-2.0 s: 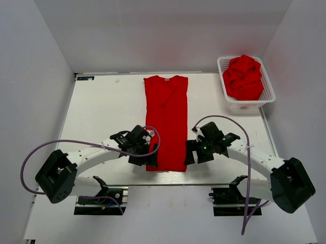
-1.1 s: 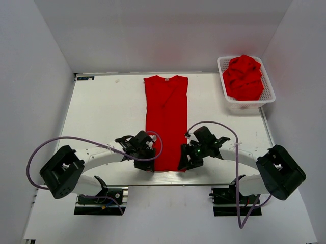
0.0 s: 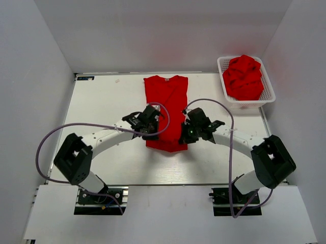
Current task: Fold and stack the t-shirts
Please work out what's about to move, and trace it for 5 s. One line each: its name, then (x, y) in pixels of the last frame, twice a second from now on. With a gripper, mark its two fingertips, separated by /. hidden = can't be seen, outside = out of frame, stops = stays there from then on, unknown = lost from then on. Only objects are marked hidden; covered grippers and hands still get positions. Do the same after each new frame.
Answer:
red t-shirt: (166, 114) (166, 107) (166, 105) (166, 105) (166, 104) (166, 104) (166, 104) (166, 104) (167, 106) (170, 116) (170, 111)
robot's left gripper: (156, 139)/(156, 139) (153, 115)/(153, 115) (151, 106)/(151, 106) (151, 104)/(151, 104) (142, 97)/(156, 94) (131, 98)/(146, 94) (139, 127)/(153, 125) (141, 128)/(153, 127) (150, 130)/(150, 130) (153, 138)/(153, 138) (153, 112)/(153, 112)
robot's right gripper: (180, 142)/(180, 142) (179, 117)/(179, 117) (181, 108)/(181, 108) (182, 105)/(182, 105) (177, 95)/(185, 96) (181, 97)/(193, 98) (180, 126)/(192, 127) (178, 125)/(189, 127) (184, 130)/(184, 130) (190, 137)/(190, 137) (192, 116)/(192, 116)

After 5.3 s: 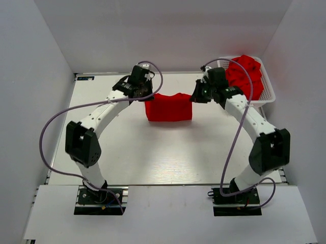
red t-shirt: (169, 107) (168, 104) (167, 102) (167, 101) (167, 101) (167, 101) (153, 99) (126, 92) (108, 89) (100, 87) (96, 87)
robot's left gripper: (151, 98)/(151, 98) (147, 91)/(147, 91) (148, 88)/(148, 88) (137, 85)/(151, 82) (142, 96)/(156, 95) (149, 99)/(153, 99) (145, 98)/(145, 98) (106, 88)/(106, 88) (89, 83)/(89, 83) (82, 84)/(82, 84) (73, 78)/(88, 80)
robot's right gripper: (191, 99)/(191, 99) (188, 91)/(188, 91) (186, 88)/(186, 88) (180, 81)/(191, 84) (186, 87)/(198, 89) (192, 102)/(204, 104) (199, 104)/(213, 106) (201, 104)/(215, 107) (200, 102)/(214, 105) (199, 103)/(212, 107) (198, 104)/(211, 107)

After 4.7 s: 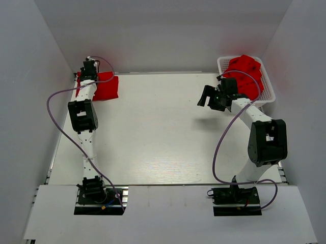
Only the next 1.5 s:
robot's left gripper: (79, 82)/(82, 83) (78, 76)/(93, 77) (129, 84)/(146, 85) (134, 108)/(151, 109)
robot's right gripper: (199, 104)/(212, 107) (198, 104)/(211, 107) (200, 112)/(214, 115) (200, 120)/(213, 123)

